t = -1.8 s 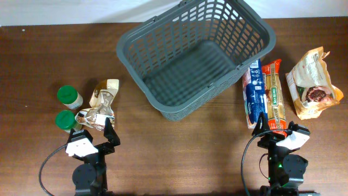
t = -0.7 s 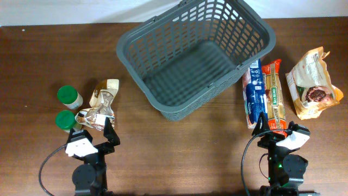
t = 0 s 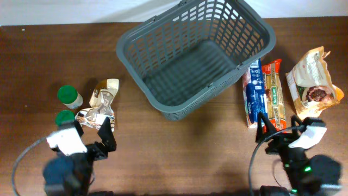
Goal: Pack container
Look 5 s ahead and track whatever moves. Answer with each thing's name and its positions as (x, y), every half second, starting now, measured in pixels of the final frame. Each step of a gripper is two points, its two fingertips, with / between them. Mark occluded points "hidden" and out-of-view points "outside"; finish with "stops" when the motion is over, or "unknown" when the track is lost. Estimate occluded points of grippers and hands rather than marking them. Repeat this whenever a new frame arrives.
grey plastic basket: (196, 58) (196, 58) (196, 58) (196, 58) (193, 55) (192, 51) (193, 50) (194, 50) (195, 50) (182, 51) (178, 51)
left gripper: (75, 120)/(108, 118) (76, 82)/(98, 75) (122, 127)/(143, 113) (168, 159)/(186, 139) (192, 138)/(206, 121) (176, 122)/(188, 105) (151, 113)/(159, 104) (123, 114)/(128, 125) (96, 114)/(97, 147) stops
right gripper: (260, 113)/(294, 116) (273, 81)/(294, 84) (271, 56)/(283, 68) (267, 37)/(273, 54) (254, 41)/(256, 55) (242, 48)/(239, 65) (243, 46)/(240, 67) (256, 37)/(253, 57) (270, 27)/(266, 48) (271, 31)/(269, 51) (293, 36)/(290, 56)

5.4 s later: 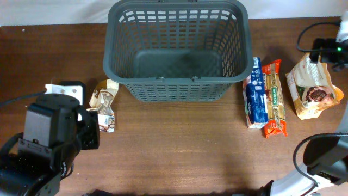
orange and cream food pouch: (313, 85) (313, 85) (310, 87) (309, 87) (316, 53) (290, 36) (241, 43) (218, 54) (211, 60) (204, 61) (205, 59)
left gripper: (96, 113)/(97, 147) (111, 93)/(112, 122) (126, 84)/(125, 108) (132, 82)/(130, 108) stops
right gripper: (315, 40)/(312, 60) (313, 57)/(307, 74) (304, 67)/(298, 84) (308, 65)/(304, 83) (314, 33)/(312, 49) (284, 21)/(288, 33) (231, 34)/(243, 40) (205, 46)/(221, 49) (202, 41)/(218, 44) (202, 24)/(219, 28) (274, 44)/(294, 51)

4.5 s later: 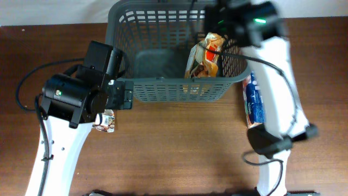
red-orange spaghetti packet: hidden (274, 98) (274, 98) (272, 98) (277, 78) (260, 37) (229, 26) (198, 32) (175, 38) (173, 45) (171, 52)
left gripper: (132, 82)/(130, 108) (132, 82)/(130, 108) (132, 82)/(130, 108) (132, 82)/(130, 108) (132, 82)/(130, 108) (132, 82)/(130, 108) (113, 79)/(116, 103) (86, 74)/(94, 96) (62, 70)/(75, 90) (52, 71)/(66, 91) (41, 73)/(58, 91)
right gripper: (207, 23)/(223, 27) (278, 46)/(299, 53) (282, 70)/(302, 74) (264, 88)/(279, 89) (271, 71)/(284, 73) (253, 35)/(266, 38) (224, 28)/(235, 28) (198, 37)/(206, 31) (189, 40)/(195, 30) (225, 25)/(234, 20) (261, 11)/(272, 11)

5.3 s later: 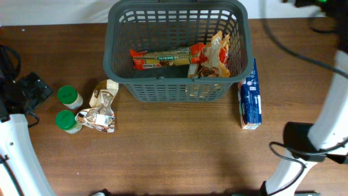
long blue package: (250, 94) (250, 94) (252, 91) (269, 64) (231, 17) (173, 35) (170, 47) (170, 54) stops
left gripper: (34, 73)/(52, 91) (34, 73)/(52, 91) (34, 73)/(52, 91) (34, 73)/(52, 91) (34, 73)/(52, 91) (34, 73)/(52, 91) (34, 73)/(52, 91) (38, 73)/(55, 91) (49, 71)/(64, 90) (90, 71)/(93, 89) (96, 87)/(103, 94)
right gripper: (285, 1)/(298, 4) (267, 41)/(283, 44) (246, 76)/(265, 78) (263, 55)/(280, 58) (229, 23)/(244, 15) (179, 45)/(185, 29) (201, 20)/(208, 18) (246, 6)/(256, 14) (327, 21)/(339, 28) (331, 23)/(344, 30) (331, 23)/(344, 30)

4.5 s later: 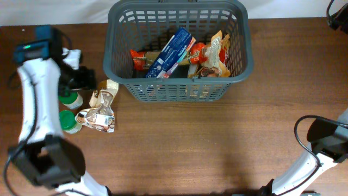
crumpled brown and white bag: (101, 107) (99, 109) (91, 94) (72, 56) (74, 23) (141, 33) (149, 52) stops
left gripper: (92, 71)/(95, 89) (97, 88)/(104, 94) (91, 83)/(102, 82) (71, 45)/(83, 45) (71, 20)/(83, 22) (142, 30)/(152, 35) (140, 47)/(153, 42) (66, 28)/(70, 56) (59, 53)/(73, 70) (60, 68)/(77, 78) (61, 82)/(80, 86)

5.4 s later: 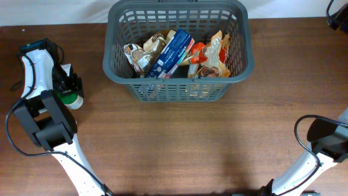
green-lidded jar: (70, 97) (71, 98) (68, 91) (63, 49) (119, 28) (178, 70) (176, 75) (176, 83) stops
left gripper: (62, 94)/(82, 93) (63, 97)/(82, 95) (59, 91)/(78, 89) (53, 52)/(72, 50) (111, 36)/(123, 33) (173, 77)/(178, 62) (171, 81)/(182, 70) (148, 58)/(164, 46) (64, 46)/(72, 69) (53, 109)/(74, 105) (53, 119)/(75, 111)

